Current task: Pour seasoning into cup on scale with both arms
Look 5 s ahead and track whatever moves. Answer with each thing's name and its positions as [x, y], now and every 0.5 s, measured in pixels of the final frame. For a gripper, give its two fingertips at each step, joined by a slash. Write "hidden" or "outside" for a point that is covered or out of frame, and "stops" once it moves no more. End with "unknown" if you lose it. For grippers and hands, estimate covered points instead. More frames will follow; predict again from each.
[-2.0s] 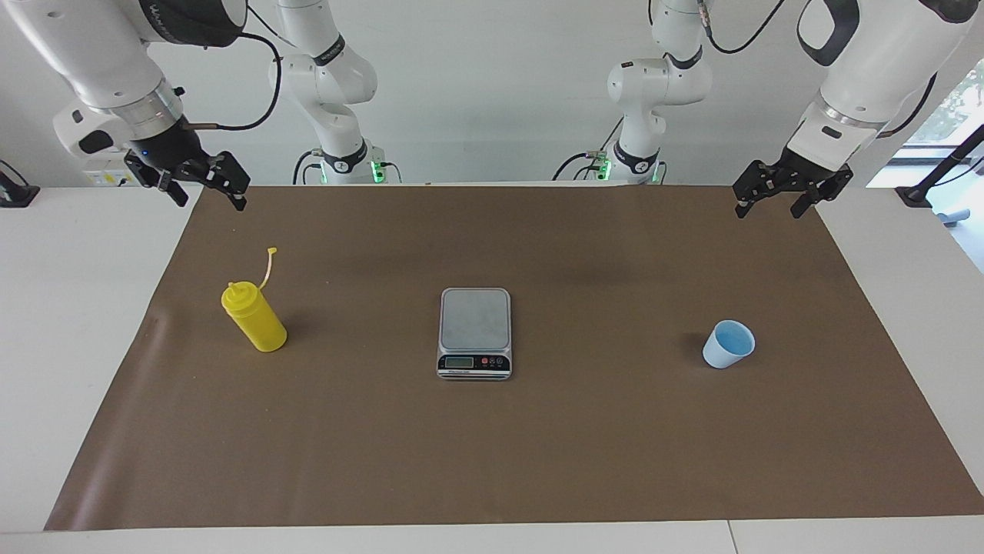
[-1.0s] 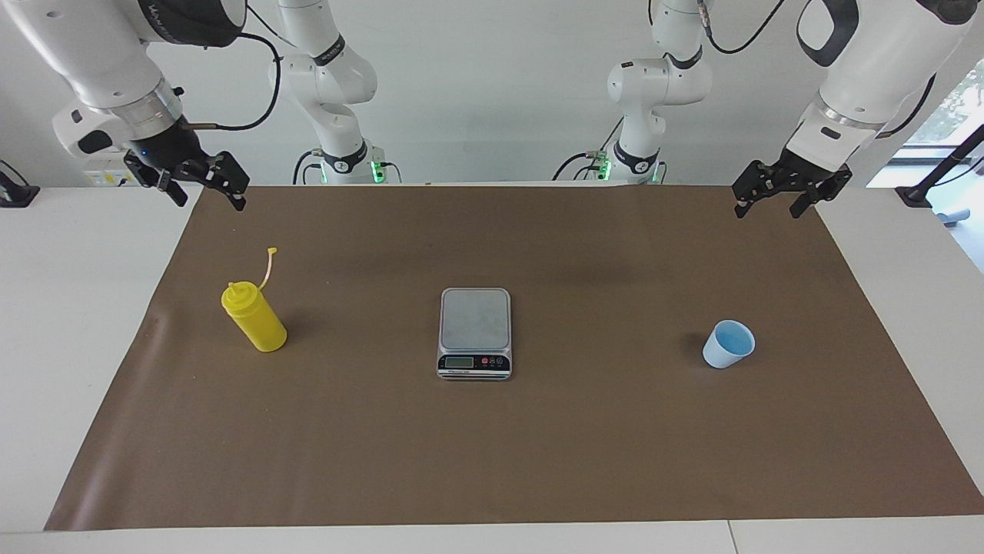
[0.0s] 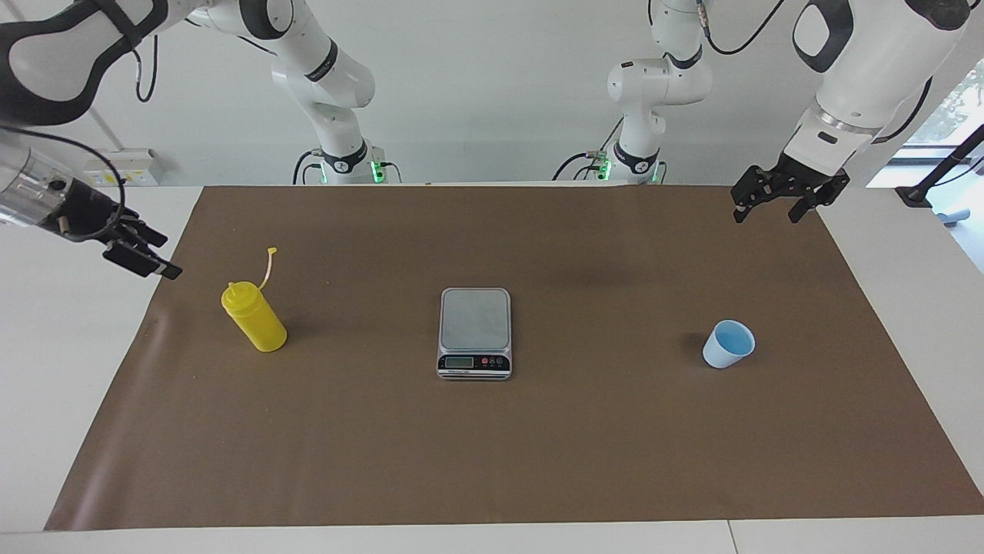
yellow squeeze bottle: [254, 315] [254, 315] [254, 315] [254, 315] [254, 315] [254, 315] [254, 315] [254, 317] [260, 317] [258, 318] [286, 317]
light blue cup: [729, 343] [729, 343] [729, 343] [728, 342] [711, 335] [628, 318] [539, 302] [490, 310] stops
robot's left gripper: [741, 218]/[792, 217] [732, 268]/[780, 267] [738, 326]/[781, 323] [733, 344]/[761, 342] [737, 336]/[739, 336] [646, 320]/[648, 320] [548, 300]/[550, 299] [498, 309]/[500, 309] [488, 311]/[503, 307] [512, 300]/[554, 290] [606, 293]/[650, 284]
robot's right gripper: [163, 242]/[177, 272] [168, 274]/[159, 313] [191, 291]/[177, 332] [232, 294]/[219, 334] [253, 300]/[241, 339] [267, 311]/[255, 347] [266, 309]/[253, 346] [263, 307]/[250, 343] [269, 313]/[260, 339] [268, 316]/[260, 340] [288, 314]/[280, 340]

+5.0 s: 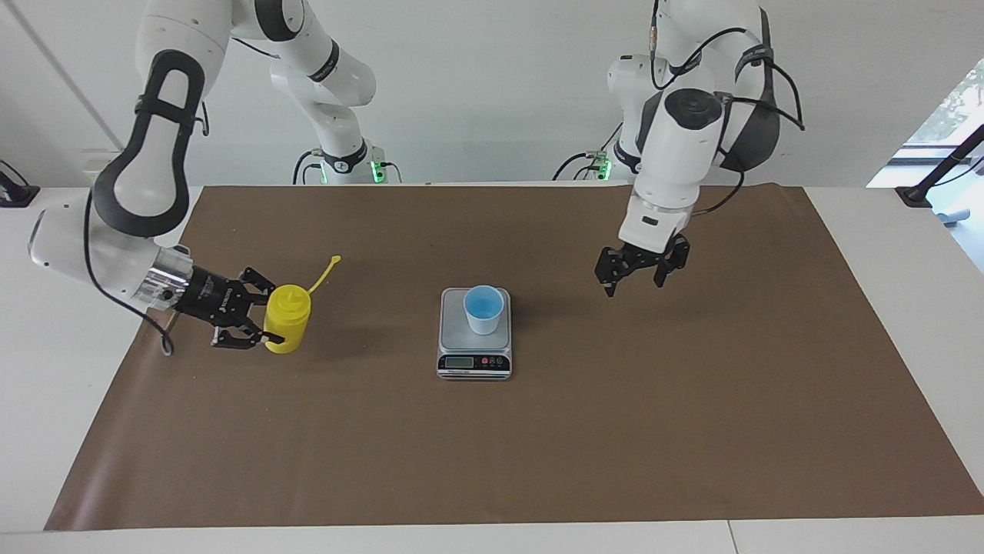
yellow squeeze bottle: [288, 317] [350, 311] [385, 305] [401, 302] [406, 311] [405, 317] [407, 315] [406, 317] [410, 314] [385, 303] [303, 299]
robot's left gripper: [610, 293]/[655, 284] [708, 258]/[757, 255] [737, 227]/[788, 227] [749, 211]/[799, 212] [753, 209]/[804, 212] stops
robot's right gripper: [290, 314]/[282, 340] [341, 307]/[336, 333] [374, 301]/[374, 325] [388, 296]/[392, 319] [394, 306]/[398, 330] [389, 311]/[393, 335] [393, 306]/[398, 331] [392, 308]/[398, 333] [393, 306]/[399, 331] [380, 297]/[383, 324] [292, 294]/[289, 321]

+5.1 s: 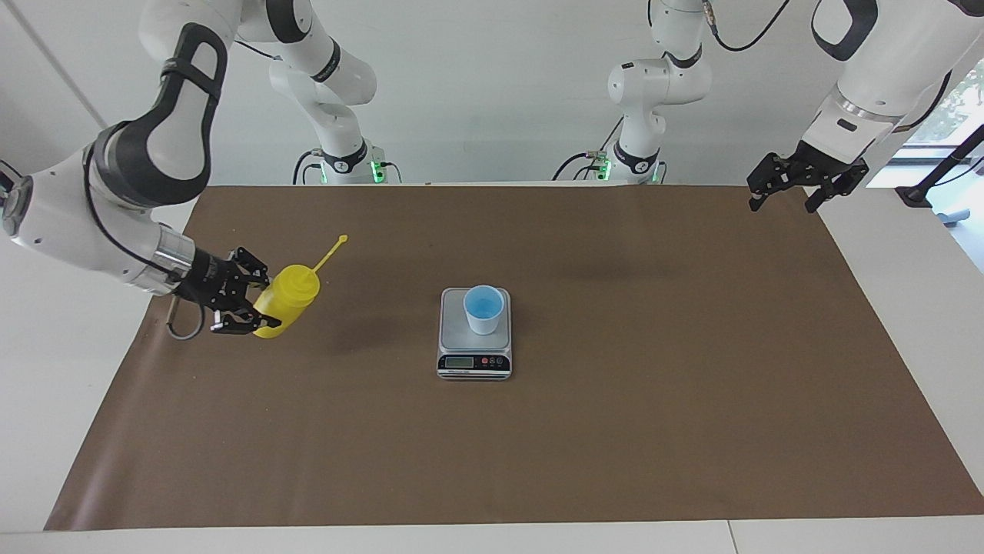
yellow squeeze bottle: [286, 299] [260, 295] [268, 305] stops
robot's right gripper: [282, 295]/[278, 323] [269, 292]/[258, 316] [280, 304]/[267, 327] [285, 310]/[271, 331] [287, 309]/[273, 330] [287, 303]/[265, 333] [249, 278]/[227, 313] [187, 243]/[171, 279] [201, 221]/[213, 253] [223, 182]/[251, 204] [246, 170]/[280, 189]

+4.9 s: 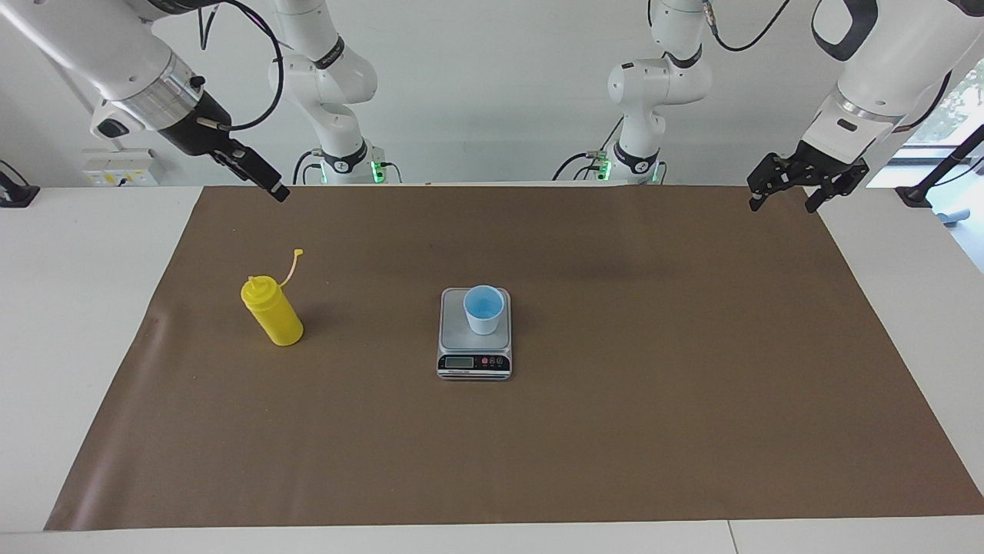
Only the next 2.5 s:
robot's right gripper: [249, 175]/[283, 195] [210, 170]/[241, 190] [209, 179]/[257, 189] [201, 182]/[255, 186] [196, 184]/[250, 188] [199, 198]/[252, 202]

